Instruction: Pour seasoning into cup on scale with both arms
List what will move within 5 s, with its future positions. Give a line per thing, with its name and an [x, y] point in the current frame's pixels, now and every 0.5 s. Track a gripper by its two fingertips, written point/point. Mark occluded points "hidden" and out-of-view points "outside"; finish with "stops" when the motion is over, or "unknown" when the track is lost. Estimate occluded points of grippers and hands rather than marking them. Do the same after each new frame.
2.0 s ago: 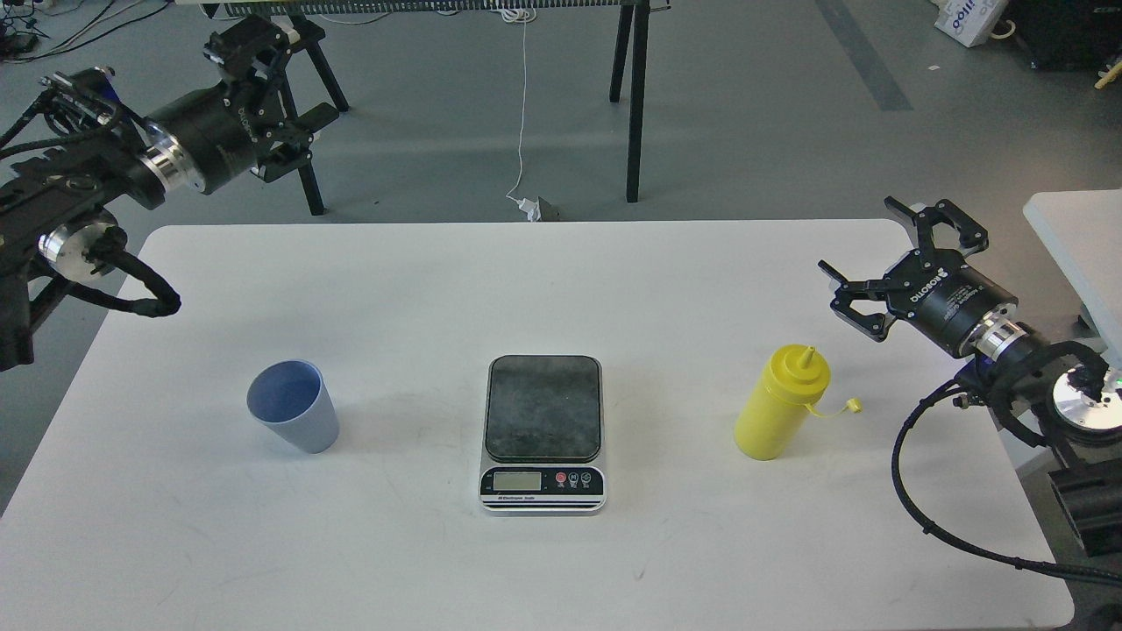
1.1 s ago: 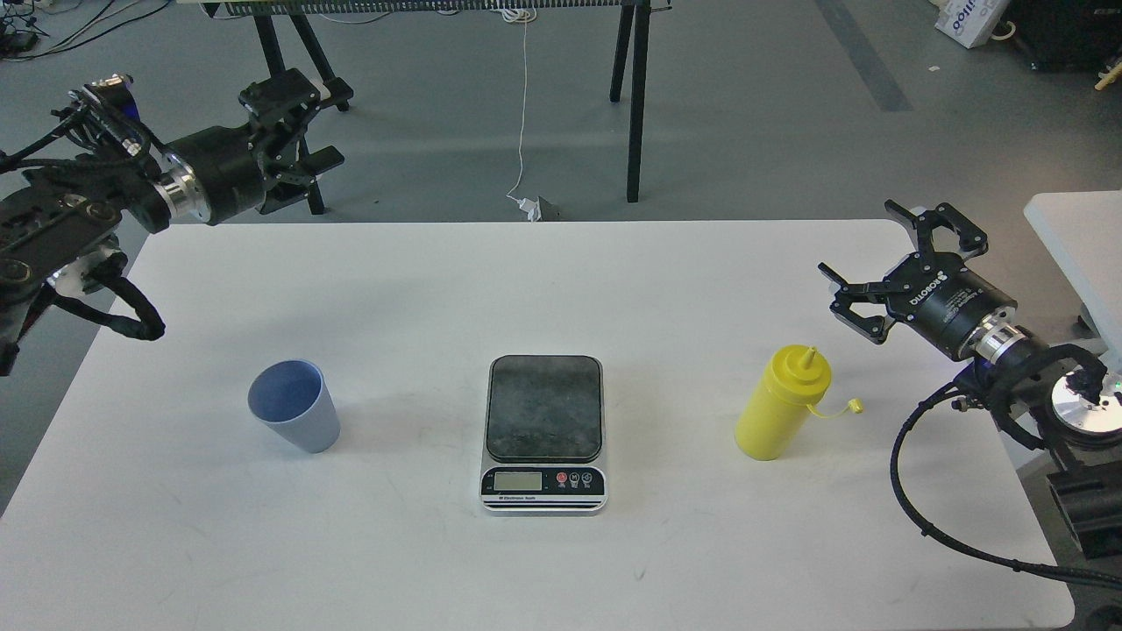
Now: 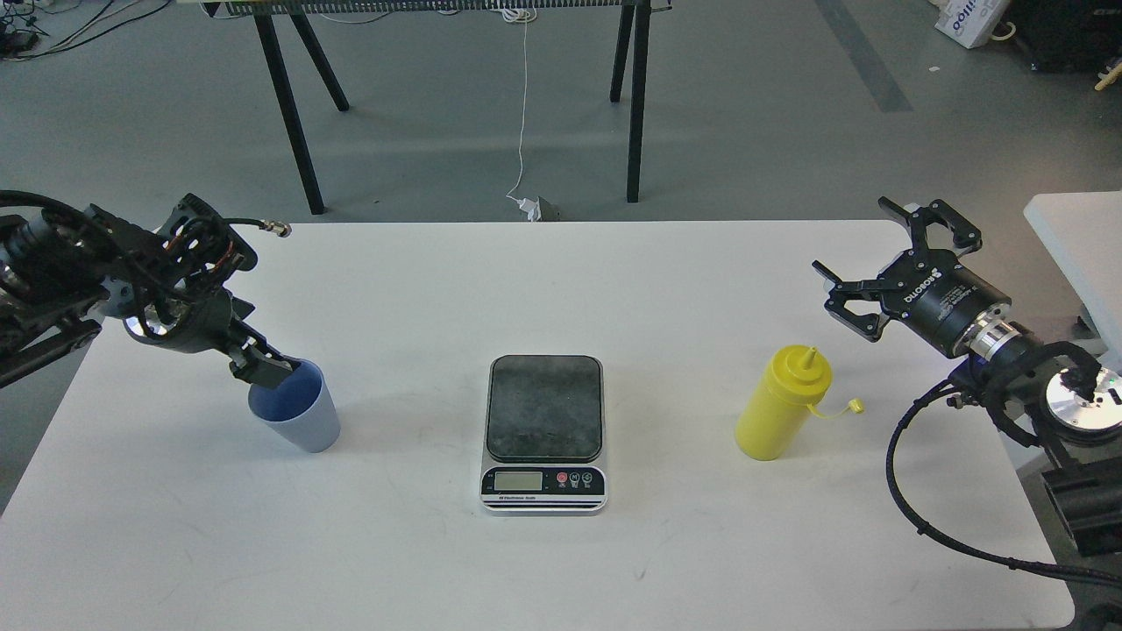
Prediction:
blue cup: [295, 405] [295, 405] [295, 405] [301, 397] [355, 314] [496, 325] [541, 366] stops
robot's left gripper: [291, 380]/[251, 328] [284, 408]/[246, 359] [293, 394]/[269, 367] [295, 379]/[295, 379] [332, 279]/[331, 277] [561, 305]/[560, 303] [531, 353]/[530, 351] [539, 365]/[520, 338] [539, 270]/[494, 237] outside/[335, 51] [307, 59]/[302, 121]
robot's right gripper: [884, 201]/[822, 258] [885, 203]/[824, 259] [886, 208]/[825, 264] [891, 209]/[829, 265] [893, 207]/[831, 263] [894, 205]/[832, 261] [893, 206]/[831, 262] [893, 209]/[831, 264] [891, 209]/[829, 265] [1032, 12]/[929, 89] outside/[1092, 221]

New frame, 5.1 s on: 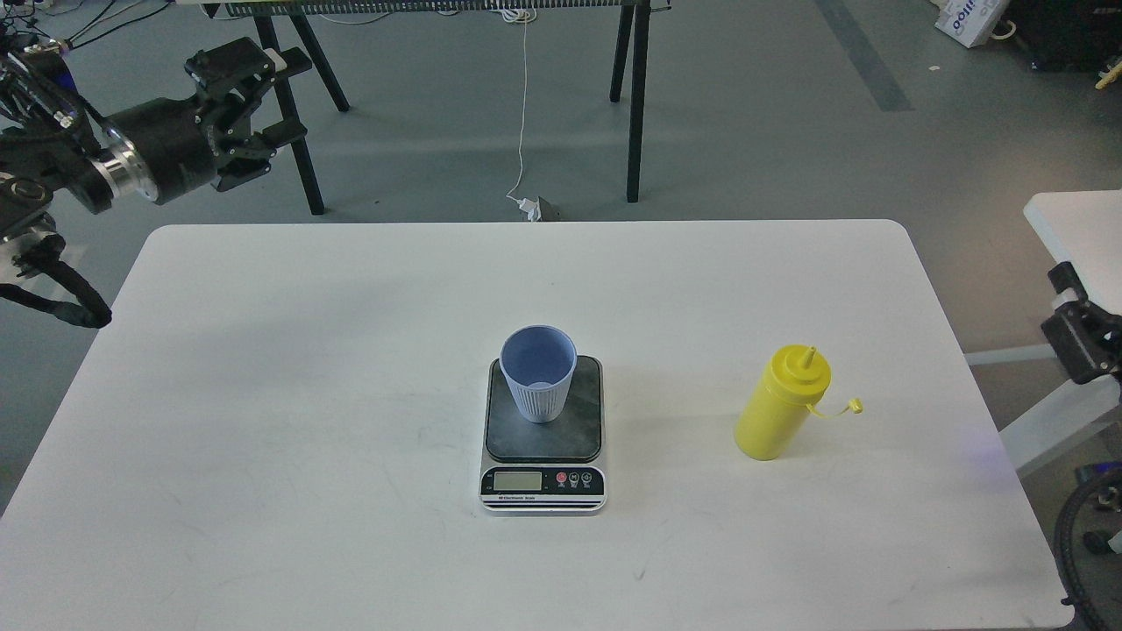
yellow squeeze bottle: [782, 403] [782, 403] [782, 403] [780, 401] [778, 398] [778, 395] [779, 393] [785, 380] [793, 292] [702, 138] [592, 147]
robot's left gripper: [308, 67]/[304, 128] [311, 93]/[307, 152] [307, 98]/[302, 157] [311, 108]/[306, 166] [310, 126]/[305, 183] [308, 132]/[303, 189] [309, 133]/[304, 191] [306, 133]/[301, 190] [308, 136]/[303, 192] [313, 129]/[310, 187] [319, 122]/[317, 180]
robot's right gripper: outside/[1062, 281] [935, 435]/[872, 448] [842, 427]/[784, 449] [801, 422]/[745, 450] [806, 393]/[749, 421] [794, 374]/[739, 403] [795, 370]/[738, 397] [759, 376]/[759, 377] [801, 257]/[800, 257] [686, 106]/[686, 107] [567, 126]/[568, 126]

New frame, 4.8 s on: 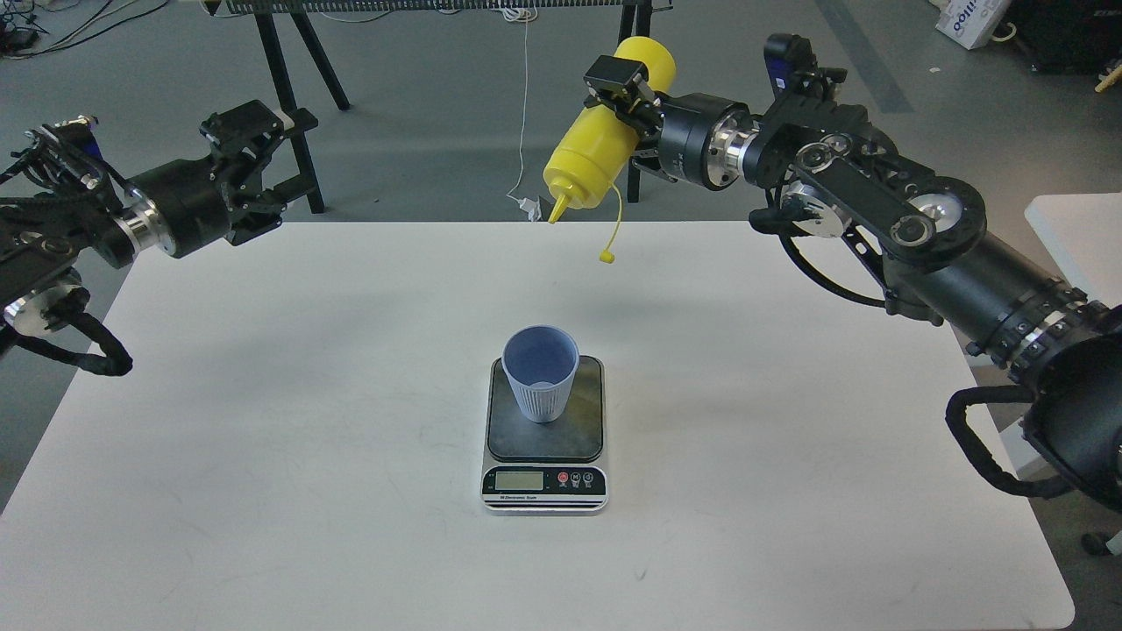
yellow squeeze bottle: [607, 124] [559, 196] [548, 213] [573, 84] hidden [952, 140] [873, 326] [844, 372] [837, 379] [852, 391] [854, 393]
robot's left gripper: [315, 122]/[313, 180] [330, 124]/[328, 182] [329, 125]/[326, 183] [324, 126]/[321, 185] [319, 126]/[316, 185] [317, 135]/[314, 193] [321, 145]/[317, 203] [316, 144]/[312, 202] [314, 144]/[311, 202] [313, 153]/[309, 210] [310, 152]/[306, 209]
robot's right gripper: [585, 106]/[585, 106] [536, 186]/[536, 186] [528, 198]/[528, 198] [546, 51]/[547, 52] outside [926, 116]/[925, 116] [836, 332]/[835, 332] [827, 363]/[806, 373] [854, 364]/[794, 394] [895, 399]/[834, 433] [939, 437]/[878, 480]

